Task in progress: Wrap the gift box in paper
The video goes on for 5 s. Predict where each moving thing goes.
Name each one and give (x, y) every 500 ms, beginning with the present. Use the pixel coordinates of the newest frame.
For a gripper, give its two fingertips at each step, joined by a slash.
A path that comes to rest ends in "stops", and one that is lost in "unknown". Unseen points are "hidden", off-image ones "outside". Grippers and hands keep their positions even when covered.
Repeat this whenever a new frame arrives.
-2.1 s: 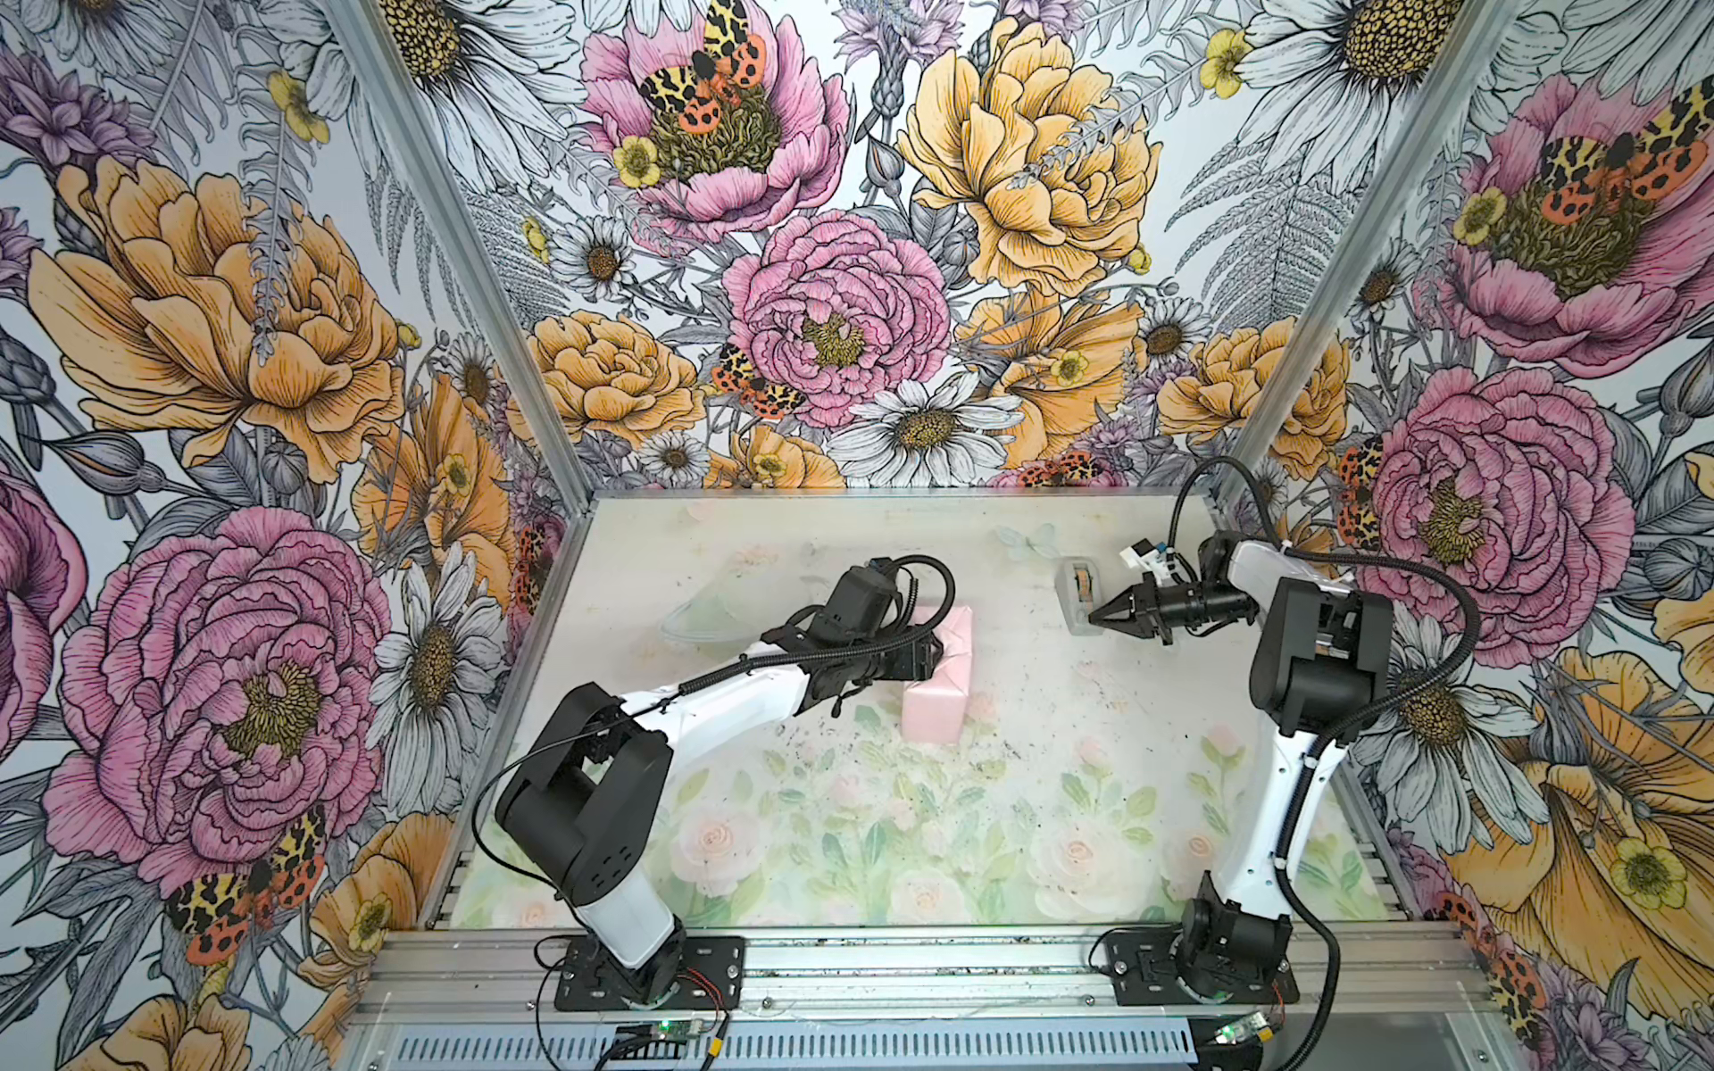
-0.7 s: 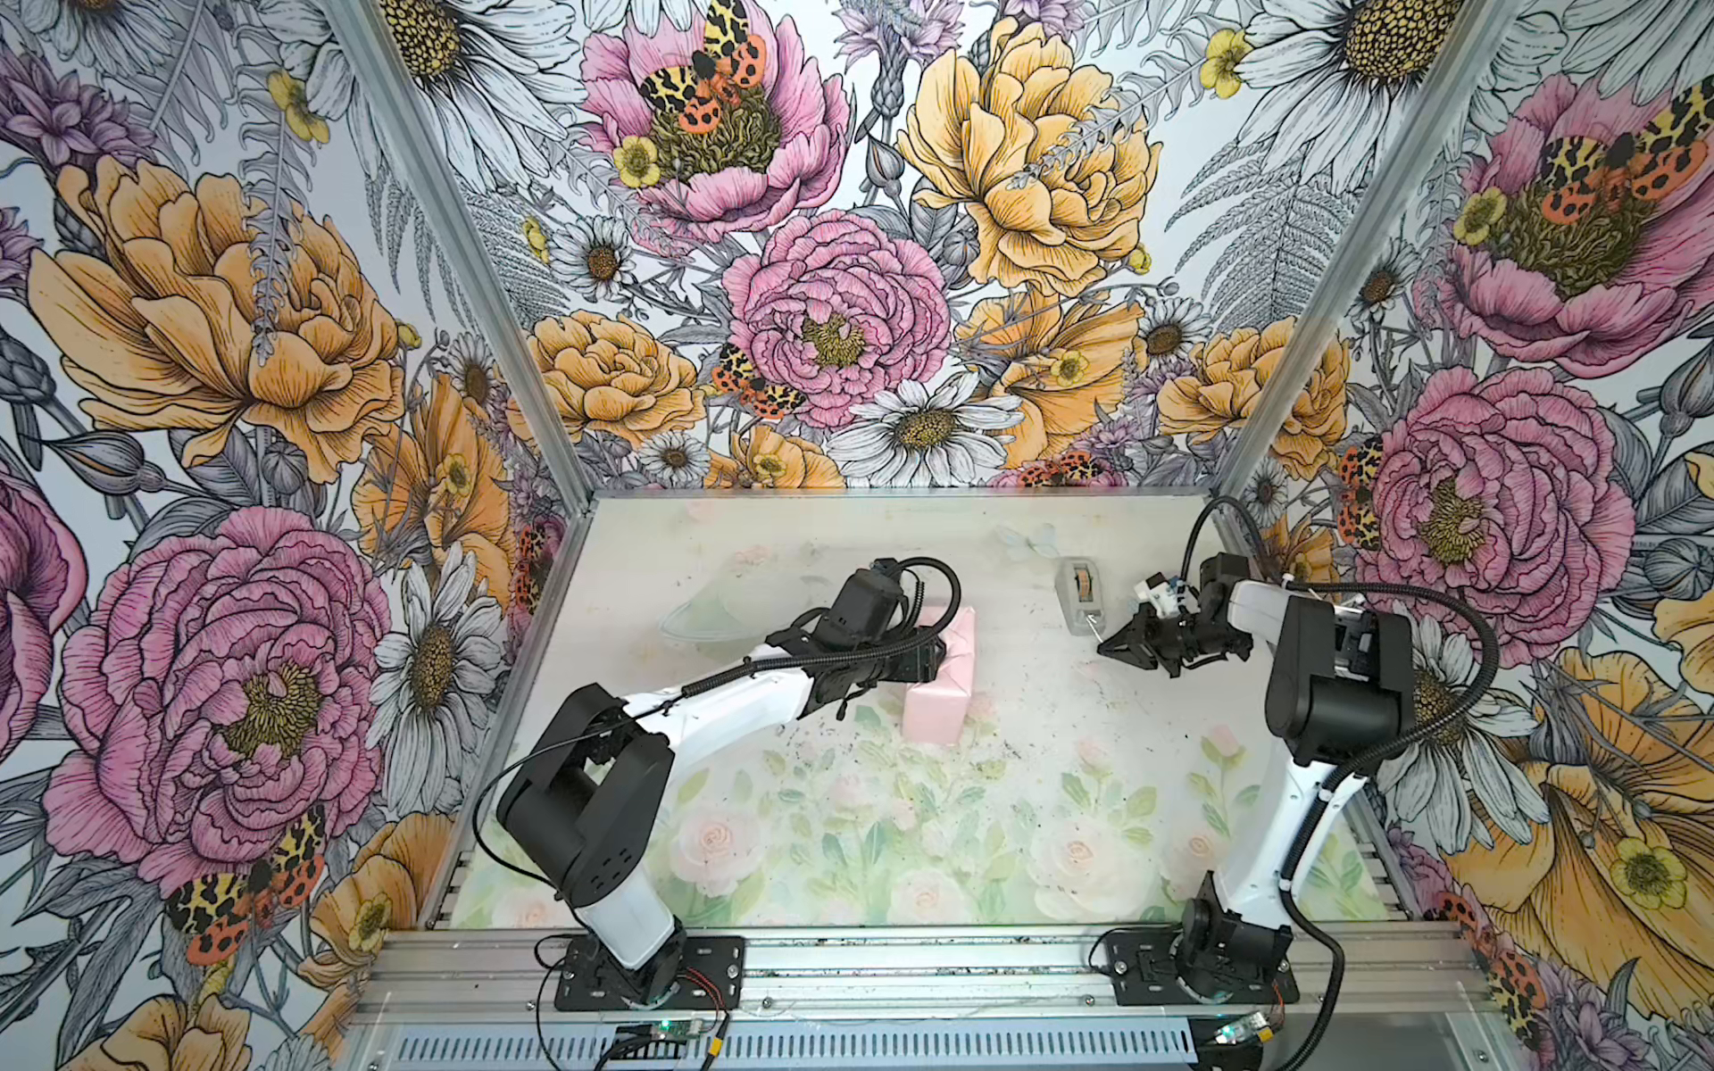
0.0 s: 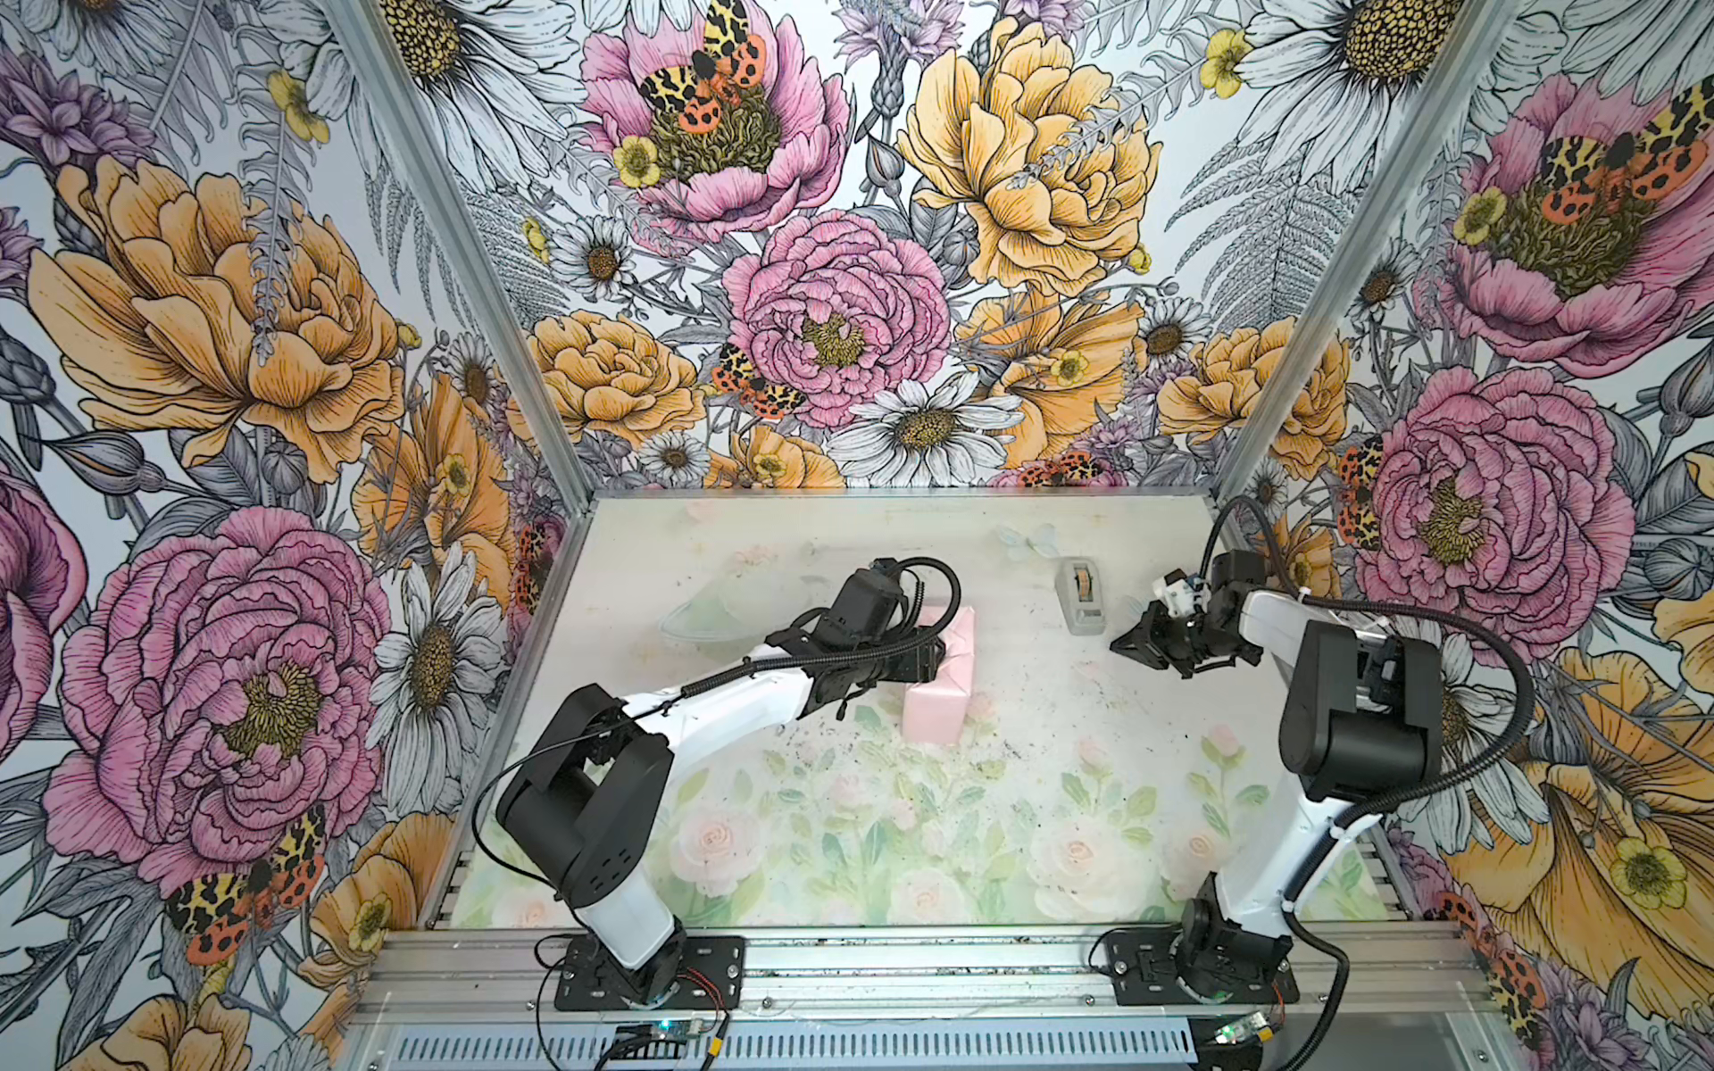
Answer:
robot's right gripper: (1113, 647)/(1113, 648) (1033, 607)/(1033, 607) (979, 639)/(979, 639) (972, 648)/(972, 648) (966, 669)/(967, 669) (976, 652)/(976, 652) stops

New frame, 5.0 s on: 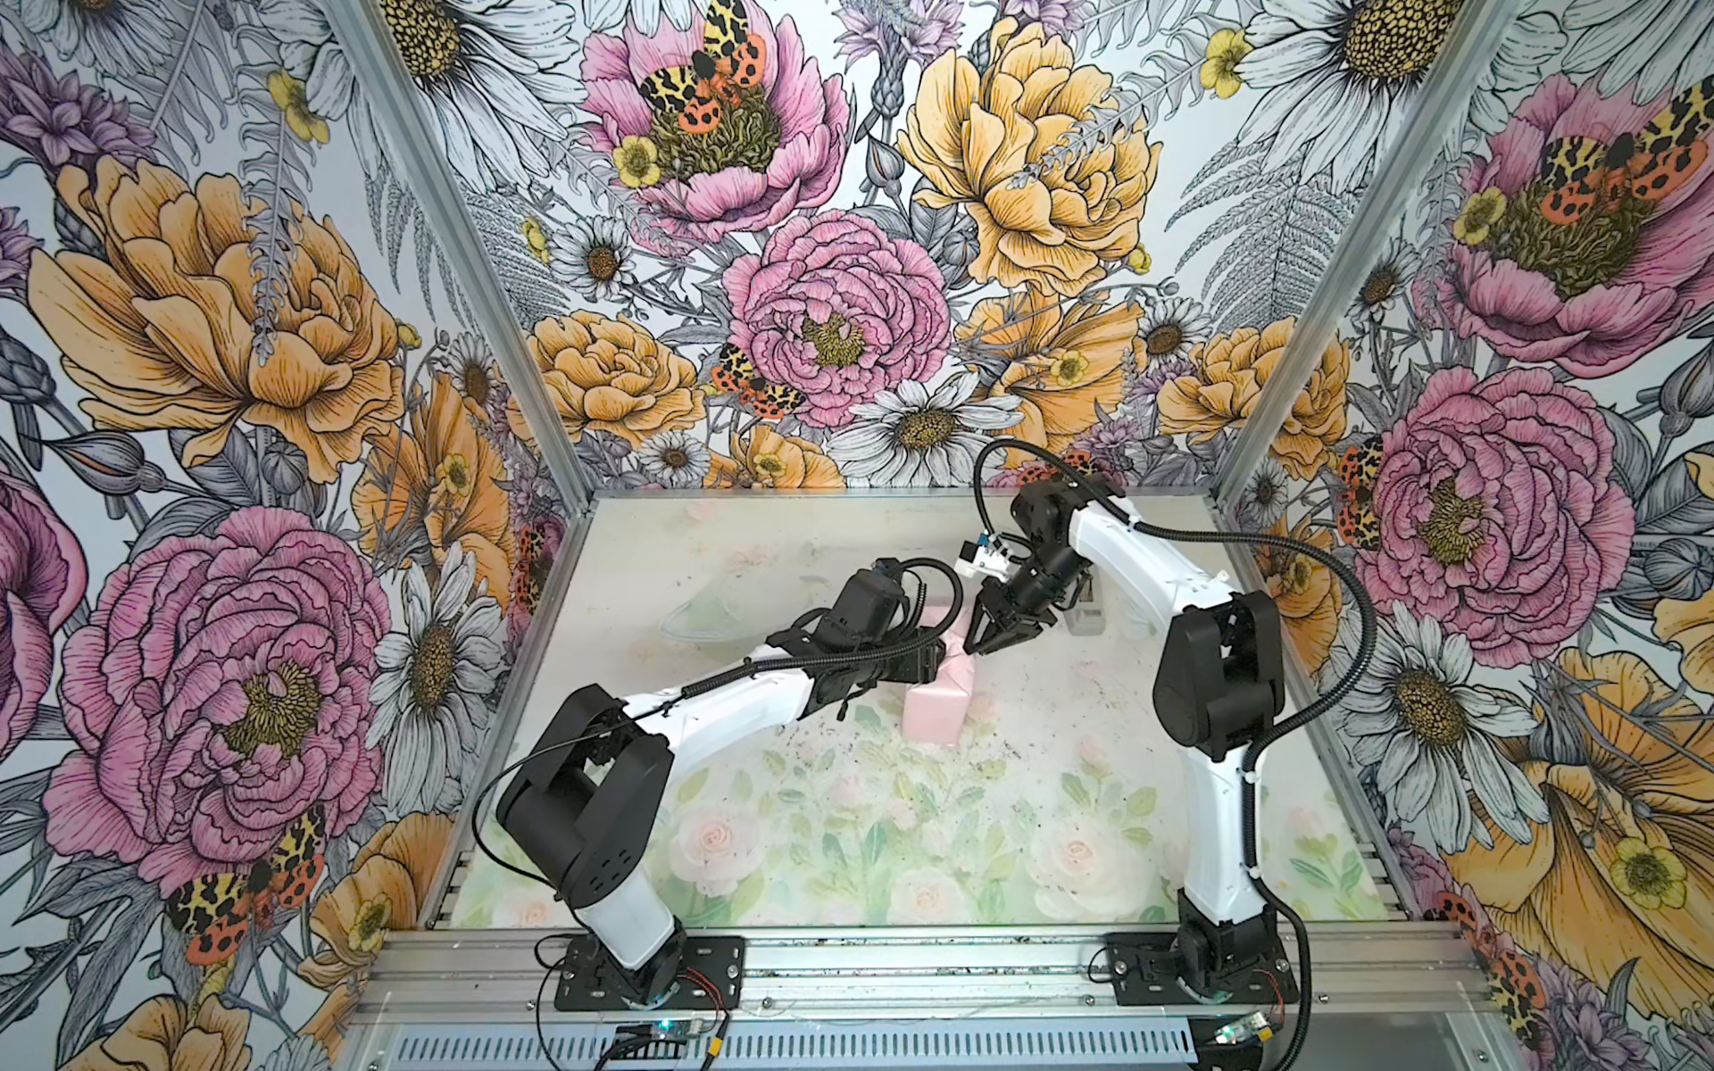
robot's left gripper: (901, 650)/(943, 653) (901, 650)/(943, 653) (901, 650)/(944, 653) (893, 648)/(935, 650) (925, 619)/(933, 620) (956, 621)/(957, 621) stops

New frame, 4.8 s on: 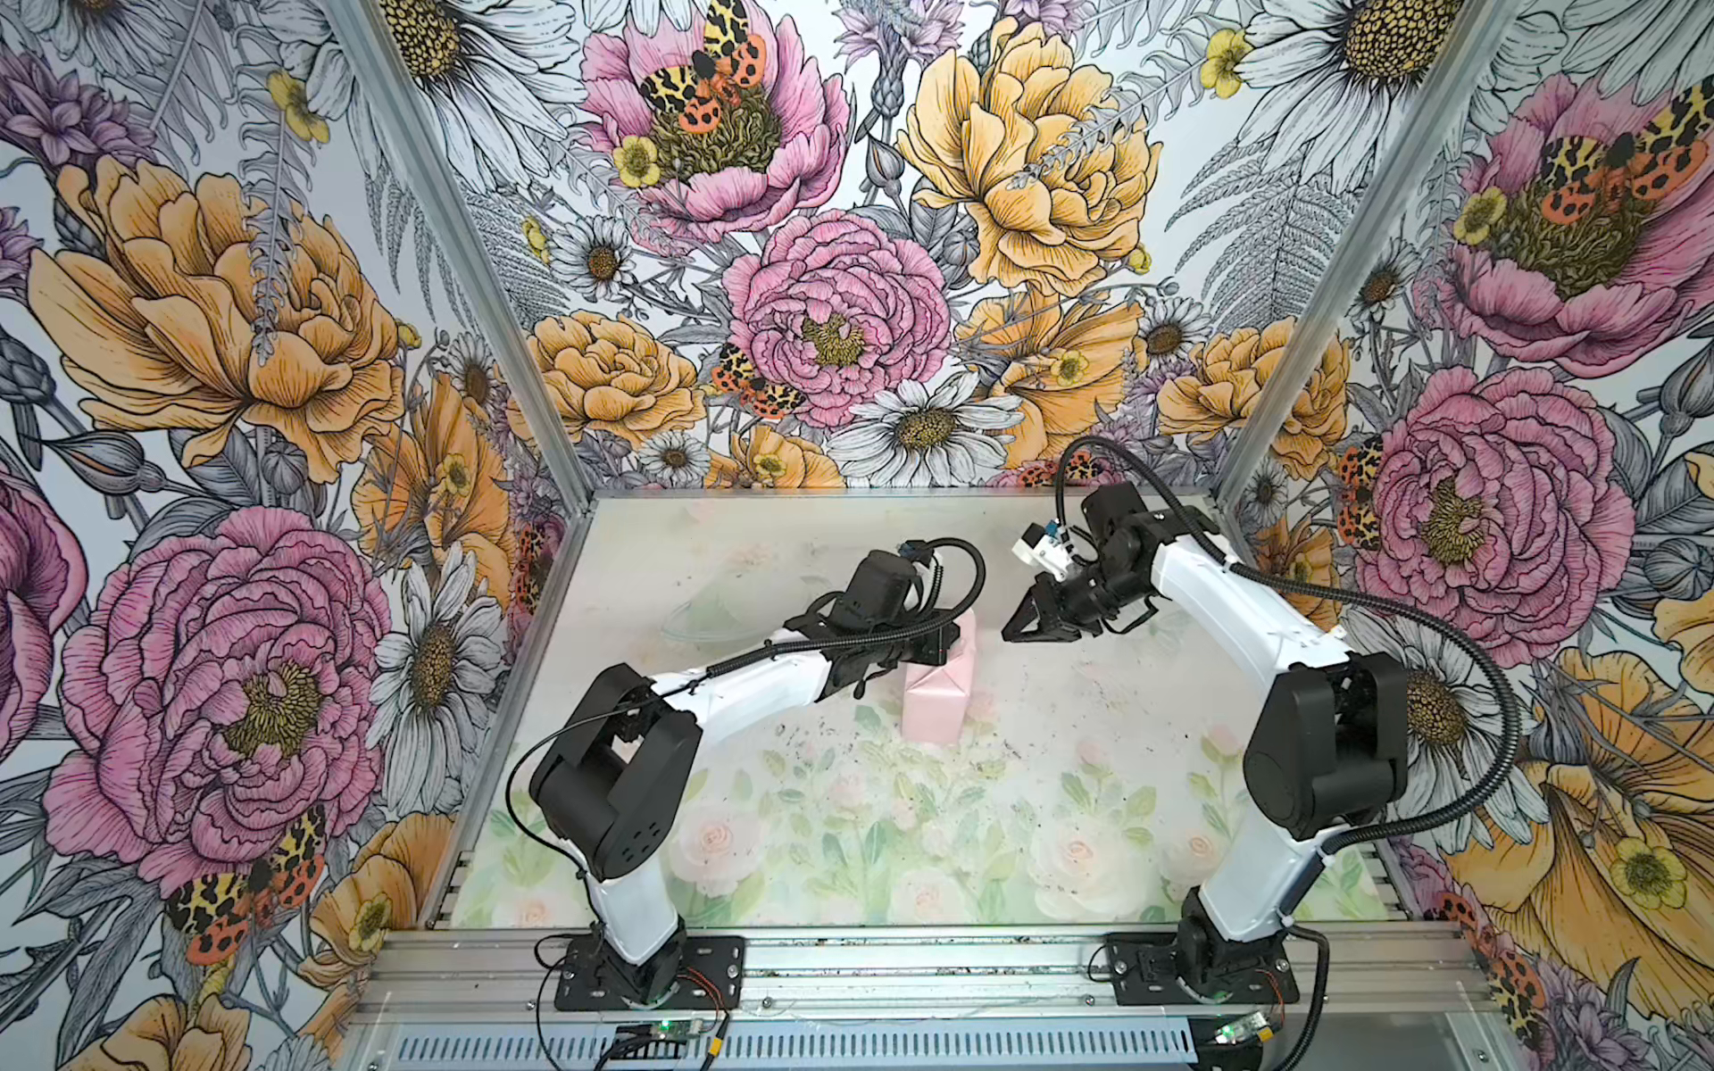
pink wrapped gift box: (937, 675) (937, 675) (937, 675) (935, 675) (928, 677) (874, 672) (847, 669) (889, 664) (932, 654) stops
robot's left gripper: (956, 633)/(956, 633) (956, 633)/(956, 633) (956, 633)/(956, 633) (955, 633)/(956, 633) (948, 633)/(949, 633) (844, 634)/(856, 632) (748, 635)/(798, 615) (841, 682)/(890, 670) (786, 607)/(849, 594) (643, 638)/(715, 629) (628, 635)/(695, 622)
robot's right gripper: (1005, 638)/(1011, 640) (970, 644)/(970, 645) (974, 660)/(975, 660) (970, 662)/(971, 662) (964, 665)/(967, 666) (978, 633)/(992, 638) (983, 629)/(1002, 636) (1018, 624)/(1038, 634) (1105, 603)/(1130, 614) (1133, 601)/(1200, 620) (1127, 591)/(1195, 600)

